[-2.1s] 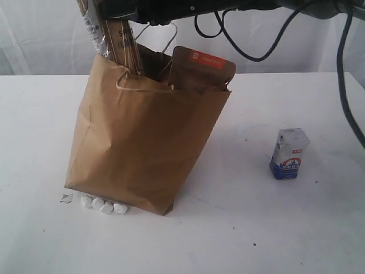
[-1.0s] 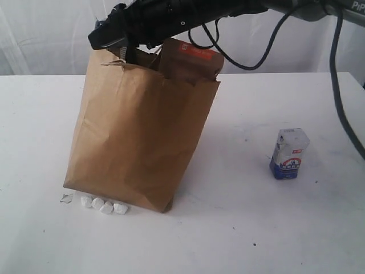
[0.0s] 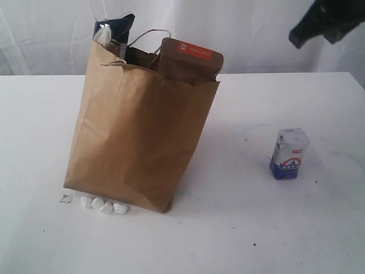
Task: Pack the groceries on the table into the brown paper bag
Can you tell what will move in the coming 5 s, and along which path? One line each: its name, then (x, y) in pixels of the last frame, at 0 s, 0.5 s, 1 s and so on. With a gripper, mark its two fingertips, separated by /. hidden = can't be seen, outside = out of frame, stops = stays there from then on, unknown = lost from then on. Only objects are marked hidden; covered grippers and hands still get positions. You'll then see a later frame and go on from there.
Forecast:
blue and white milk carton: (289, 154) (289, 154) (289, 154) (289, 150) (285, 152) (282, 158) (279, 162) (286, 184) (277, 100) hidden hidden
robot's right gripper: (333, 45)/(333, 45) (343, 129)/(346, 129) (278, 121)/(304, 123) (267, 129)/(293, 126) (264, 127)/(294, 122) (263, 138)/(293, 135) (262, 158)/(290, 155) (275, 188)/(297, 188) (268, 97)/(292, 103) outside outside

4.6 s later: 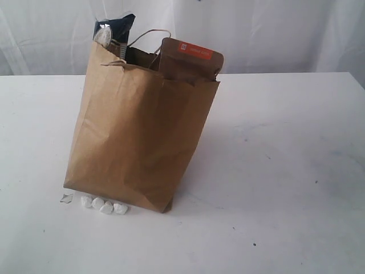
blue and white milk carton: hidden hidden (140, 10) (142, 28) (143, 46) (143, 53) stops
robot's right gripper: outside outside (140, 2)/(158, 8) (140, 21)/(157, 23) (143, 13)/(163, 16) (190, 11)/(195, 11) outside outside outside outside outside

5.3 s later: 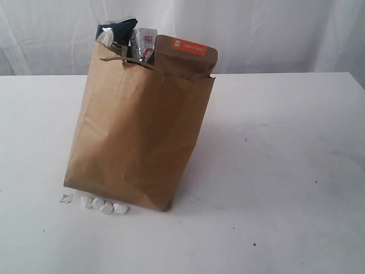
white marshmallow: (87, 201) (87, 201) (87, 201) (87, 201) (87, 201) hidden hidden hidden (99, 168) (99, 70) (122, 44)
white marshmallow: (98, 203) (98, 203) (98, 203) (98, 203) (98, 203) (98, 203) (99, 202) (105, 203) (111, 204) stops
white marshmallow: (107, 208) (107, 208) (107, 208) (107, 208) (107, 208) (107, 208) (107, 208) (112, 210) (117, 211) stops
white marshmallow: (120, 209) (120, 209) (120, 209) (120, 209) (120, 209) (120, 209) (120, 209) (125, 211) (129, 212) stops
robot's left gripper: outside outside (7, 210)/(10, 210) (62, 166)/(82, 173) (73, 195)/(95, 202) (78, 201)/(100, 207) (74, 198)/(95, 204) (96, 199)/(99, 200) (96, 164)/(99, 165) outside outside

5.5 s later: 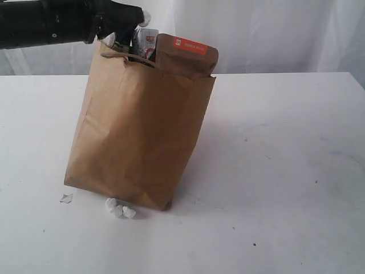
robot's left gripper: (141, 18)/(144, 16) (141, 54)/(156, 47) (89, 6)/(91, 7) (61, 4)/(63, 4) outside (21, 105)/(23, 105) (79, 159)/(96, 167) (90, 203)/(108, 226) (97, 203)/(111, 232) (100, 200)/(115, 226) (112, 200)/(127, 224)

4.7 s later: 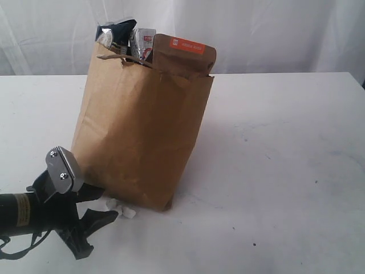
white marshmallow: (111, 204) (115, 205) (121, 208) (121, 209) (120, 205) (118, 200) (114, 183) (93, 106) (87, 26) (120, 6) hidden
white marshmallow: (117, 211) (121, 214) (128, 220) (128, 220) (130, 220) (132, 219) stops
white marshmallow: (129, 212) (133, 213) (141, 215) stops
robot's left gripper: (103, 193)/(119, 216) (114, 208)/(122, 220) (111, 205)/(112, 206) (106, 192)/(122, 209) (112, 203)/(127, 219) (119, 207)/(126, 213) (111, 187)/(115, 190) (93, 103)/(97, 105) (81, 16)/(85, 15) (130, 25)/(134, 25) (124, 41)/(146, 39)

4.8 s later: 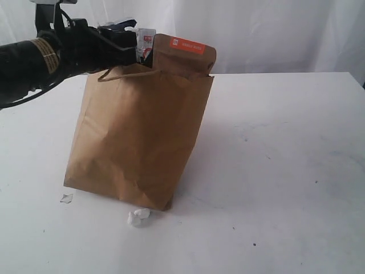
robot's left gripper: (129, 38)/(139, 38) (116, 30)/(143, 28) (95, 24)/(124, 30) outside outside (96, 204)/(100, 210) (84, 217)/(89, 219) (98, 188)/(125, 196) (114, 202)/(137, 222) (133, 210)/(150, 238) (131, 217)/(144, 240)

